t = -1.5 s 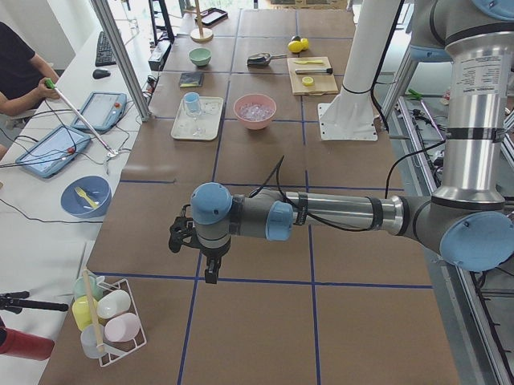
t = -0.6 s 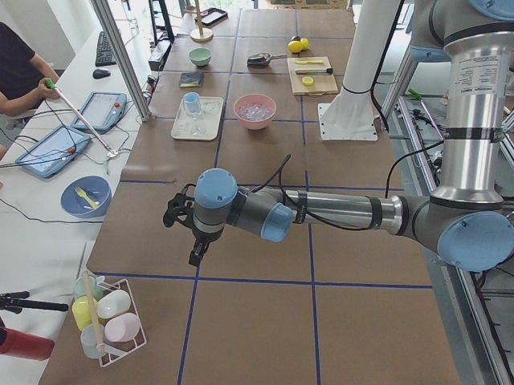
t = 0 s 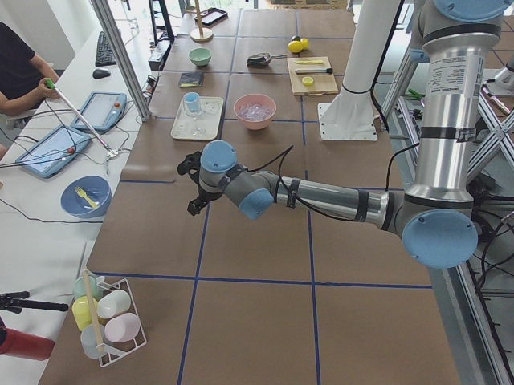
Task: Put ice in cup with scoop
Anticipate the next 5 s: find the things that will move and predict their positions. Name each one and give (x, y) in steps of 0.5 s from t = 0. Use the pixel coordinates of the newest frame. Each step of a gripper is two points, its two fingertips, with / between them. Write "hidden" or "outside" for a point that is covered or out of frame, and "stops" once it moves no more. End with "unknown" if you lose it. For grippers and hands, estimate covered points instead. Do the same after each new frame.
metal scoop: (262, 59) (262, 59) (262, 59) (262, 59) (262, 59) (262, 59) (262, 58) (261, 57) (258, 54) (246, 44) (235, 36)
robot's left gripper: (198, 210)/(218, 194) (211, 177)/(232, 167) (219, 157)/(240, 151) (221, 153)/(242, 147) stops
robot's right gripper: (248, 2)/outside (251, 12)/(250, 7) (253, 26)/(254, 21) (268, 37)/(270, 31) (278, 54)/(279, 47) (279, 62)/(279, 55) (279, 64)/(280, 57) (280, 62)/(280, 60) (276, 58)/(277, 56) (268, 47)/(267, 45) (253, 40)/(252, 38)

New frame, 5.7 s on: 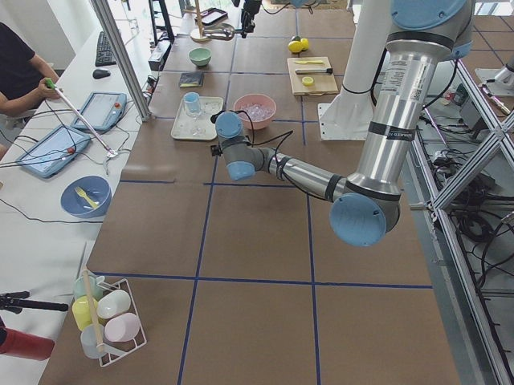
metal scoop: (221, 31) (226, 39) (231, 46) (238, 56) (246, 63) (249, 66) (252, 68) (252, 72) (253, 75) (256, 78) (256, 82)
robot's left gripper: (220, 154)/(241, 148) (221, 154)/(242, 148) (223, 150)/(244, 145) (231, 144)/(251, 139) (240, 140)/(259, 137) (247, 135)/(265, 132) (248, 132)/(266, 130) stops
robot's right gripper: (244, 37)/(243, 35) (243, 40)/(242, 37) (246, 39)/(243, 37) (256, 50)/(253, 48) (261, 50)/(257, 48) (262, 49)/(258, 48) (264, 50)/(260, 49) (262, 52)/(258, 51) (259, 53)/(255, 52) (258, 56)/(254, 56) (257, 57)/(253, 57)

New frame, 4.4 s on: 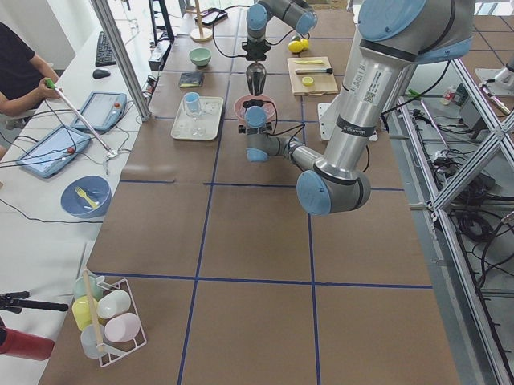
metal scoop: (256, 78) (256, 81) (256, 84) (257, 87) (258, 90) (259, 93) stops
robot's right gripper: (259, 55)/(255, 55) (257, 58)/(253, 58) (259, 58)/(255, 58) (261, 62)/(257, 62) (261, 64)/(257, 64) (261, 67)/(256, 67) (261, 73)/(257, 73) (259, 76)/(255, 76) (259, 77)/(255, 77) (260, 80)/(256, 80) (260, 83)/(256, 82)

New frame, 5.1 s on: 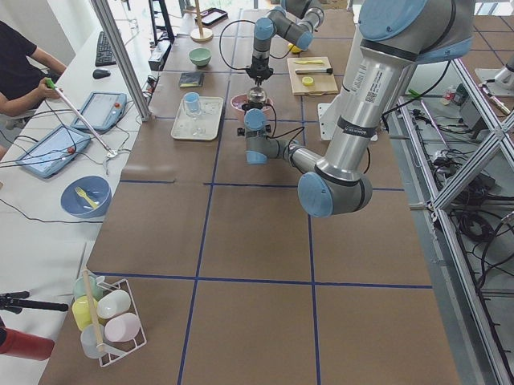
metal scoop: (257, 95) (256, 94) (253, 91) (247, 84) (241, 78) (230, 68) (221, 64) (213, 62) (212, 66) (212, 71) (209, 74)
robot's left gripper: (244, 134)/(262, 132) (244, 134)/(262, 132) (243, 134)/(261, 133) (242, 135)/(260, 133) (238, 137)/(256, 136) (226, 144)/(246, 141) (206, 160)/(227, 155) (185, 197)/(206, 185) (182, 224)/(202, 206) (188, 238)/(207, 217) (189, 238)/(208, 218)
robot's right gripper: (261, 84)/(257, 83) (261, 87)/(257, 87) (259, 85)/(255, 84) (257, 82)/(253, 81) (252, 73)/(248, 73) (245, 67)/(242, 66) (235, 55)/(232, 54) (232, 57)/(230, 55) (232, 66)/(230, 64) (234, 64)/(233, 62) (229, 67)/(228, 64)

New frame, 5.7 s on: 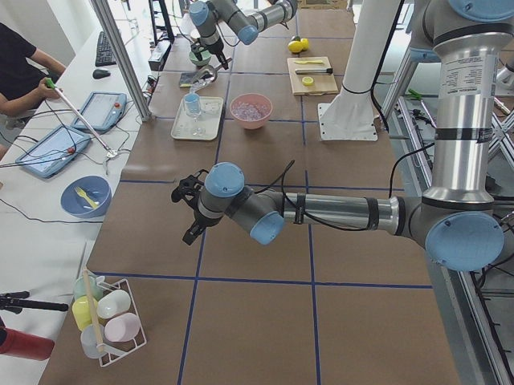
metal scoop: (206, 78) (207, 78) (206, 75) (202, 66) (218, 51) (235, 36) (245, 43) (255, 50) (260, 56) stops
robot's right gripper: (228, 68)/(226, 65) (227, 67)/(226, 64) (229, 67)/(227, 64) (224, 57)/(223, 54) (235, 44)/(235, 41) (256, 37)/(256, 34) (267, 44)/(267, 42) (276, 54)/(276, 51) (278, 60)/(278, 58) stops

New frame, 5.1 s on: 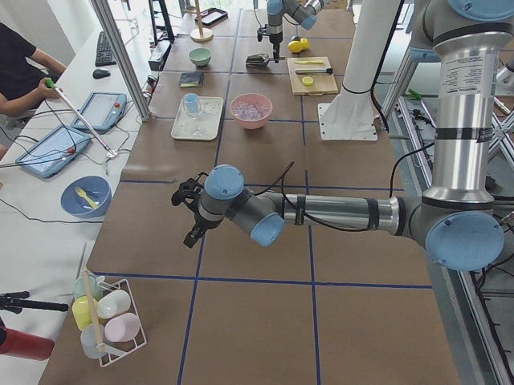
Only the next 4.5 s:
robot's left gripper: (192, 242)/(209, 221) (192, 243)/(209, 222) (194, 246)/(211, 225) (203, 263)/(219, 240) (214, 287)/(228, 261) (221, 288)/(232, 259) stops
robot's right gripper: (277, 63)/(278, 57) (274, 55)/(275, 47) (267, 28)/(264, 22) (264, 15)/(261, 8) (263, 12)/(260, 5) (265, 11)/(264, 5) (265, 7)/(265, 2) outside stops

